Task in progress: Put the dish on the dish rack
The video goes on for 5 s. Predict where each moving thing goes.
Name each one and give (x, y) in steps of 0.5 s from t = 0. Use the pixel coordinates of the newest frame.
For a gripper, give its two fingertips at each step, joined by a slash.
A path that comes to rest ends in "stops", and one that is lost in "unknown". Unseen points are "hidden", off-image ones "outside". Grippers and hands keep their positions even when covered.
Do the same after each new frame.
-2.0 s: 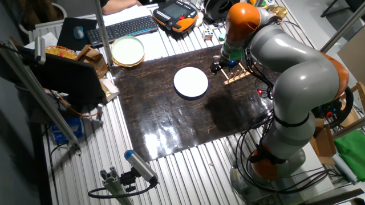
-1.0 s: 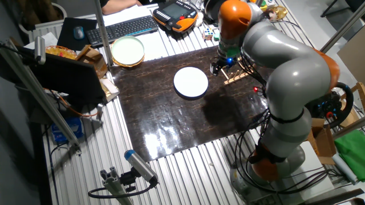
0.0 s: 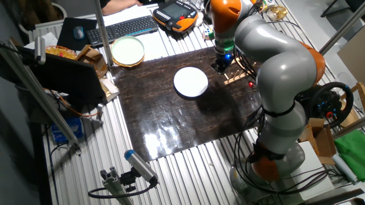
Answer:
robot gripper: (220, 74)/(213, 67) (220, 74)/(213, 67) (221, 74)/(215, 66) (219, 74)/(214, 66) (218, 74)/(213, 65) (214, 72)/(209, 63) (208, 70)/(205, 61) (204, 73)/(201, 65) (202, 77)/(200, 69) (201, 79)/(199, 71) (200, 81)/(199, 73)

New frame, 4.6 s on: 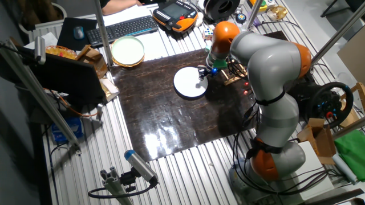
white dish: (191, 82) (191, 82) (191, 82) (189, 82) (190, 81) (193, 79) (198, 75) (203, 75) stops
robot gripper: (201, 80)/(199, 72) (200, 81)/(198, 73) (200, 82)/(198, 75) (201, 79)/(201, 76) (203, 76)/(202, 73) (205, 72)/(204, 69) (208, 68)/(206, 65) (212, 68)/(210, 65) stops

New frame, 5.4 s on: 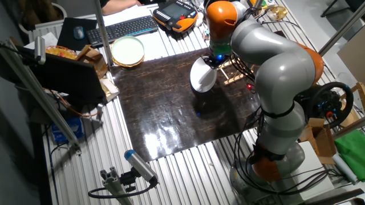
white dish: (204, 75) (204, 74) (212, 68) (222, 60) (229, 56) (228, 56) (227, 55) (230, 54) (239, 50) (246, 49) (250, 48)
robot gripper: (211, 67)/(209, 64) (212, 66)/(211, 63) (219, 59)/(218, 56) (230, 50)/(228, 47) (237, 46)/(236, 43) (236, 46)/(234, 43) (236, 46)/(234, 43) (238, 45)/(236, 42) (247, 40)/(245, 37) (253, 39)/(251, 36) (257, 39)/(255, 36)

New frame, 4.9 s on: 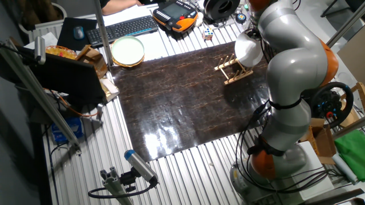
white dish: (249, 48) (251, 48) (252, 48) (251, 49) (249, 51) (246, 53) (244, 55) (241, 57) (239, 59) stops
robot gripper: (257, 39)/(255, 36) (257, 39)/(255, 36) (256, 39)/(255, 37) (255, 40)/(253, 37) (252, 42)/(250, 39) (248, 44)/(247, 42) (245, 47)/(243, 44) (242, 49)/(240, 46) (239, 51)/(237, 48) stops

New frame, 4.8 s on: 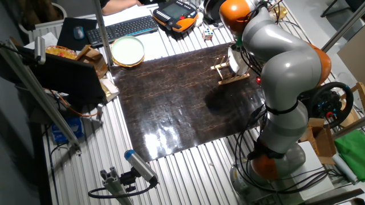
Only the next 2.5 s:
robot gripper: (238, 52)/(236, 48) (238, 52)/(233, 49) (239, 53)/(230, 50) (237, 53)/(228, 49) (234, 52)/(225, 47) (233, 52)/(224, 46)

